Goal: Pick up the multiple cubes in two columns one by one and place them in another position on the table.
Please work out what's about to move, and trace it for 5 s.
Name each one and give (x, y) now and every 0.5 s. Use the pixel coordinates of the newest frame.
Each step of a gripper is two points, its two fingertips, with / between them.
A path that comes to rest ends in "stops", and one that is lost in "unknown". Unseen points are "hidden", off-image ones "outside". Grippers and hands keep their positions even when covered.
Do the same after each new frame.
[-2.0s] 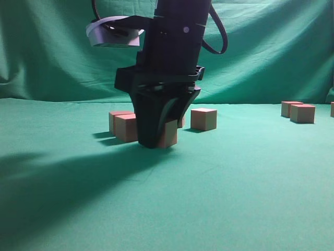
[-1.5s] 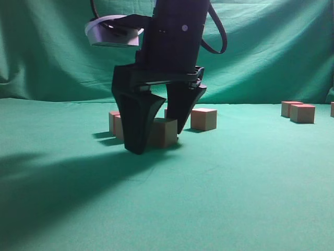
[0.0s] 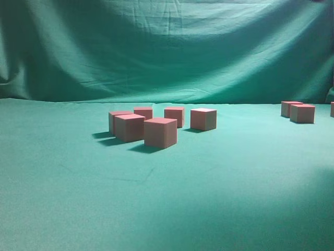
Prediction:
pink cube: (303, 113) (303, 113) (303, 113) (303, 113) (301, 113) (304, 79) hidden hidden hidden hidden hidden
black two-finger gripper: outside outside (291, 85)/(331, 83) (280, 113)/(321, 113) (288, 120)/(311, 117) (290, 86)/(315, 83) outside outside outside outside outside

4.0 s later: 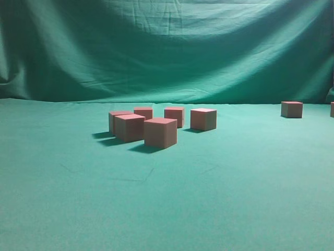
pink cube: hidden hidden hidden (224, 67) (206, 93) (198, 111) (198, 123) (196, 124) (197, 129) (197, 135) (196, 136)
black two-finger gripper: outside outside outside (202, 81)/(234, 73) (184, 105)/(216, 98) (177, 122)/(209, 115) (178, 135)/(210, 127) (176, 136)/(208, 128) (178, 140)/(210, 132) (178, 146)/(209, 138) (177, 146)/(209, 139)

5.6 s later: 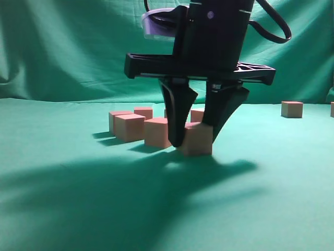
black two-finger gripper: (175, 146)/(210, 142) (159, 144)/(223, 138) (177, 38)/(235, 41) outside outside outside outside outside (333, 117)/(333, 115) (333, 115)/(333, 113) outside

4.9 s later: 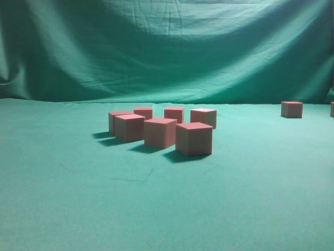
pink cube: hidden hidden hidden (238, 53) (222, 85) (205, 121) (196, 137) (194, 144) (194, 147) (195, 146) (196, 149)
black two-finger gripper: outside outside outside (205, 73)/(252, 60) (193, 103)/(232, 89) (179, 137)/(212, 122) (173, 152)/(204, 137) (171, 159)/(201, 144) (172, 162)/(201, 146) stops

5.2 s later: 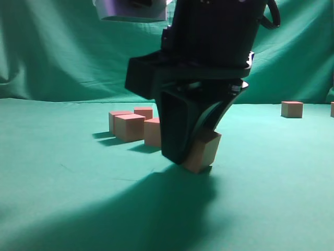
black two-finger gripper: (173, 162)/(202, 146) (174, 162)/(203, 146) (180, 163)/(209, 146) (178, 162)/(207, 146) (175, 162)/(206, 145) (169, 167)/(209, 143) (168, 145)/(212, 119) outside outside outside (279, 101)/(313, 96)

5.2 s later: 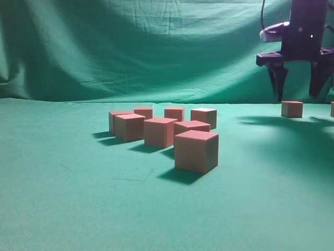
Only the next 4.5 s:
pink cube: (292, 109) (292, 109) (292, 104) (296, 0) hidden hidden hidden hidden (134, 94) (137, 123)
black two-finger gripper: (279, 101)/(313, 96) (270, 114)/(305, 111) (280, 110)/(301, 106) (283, 5)/(307, 0) outside outside outside outside (111, 112)/(146, 97) (117, 146)/(144, 127)

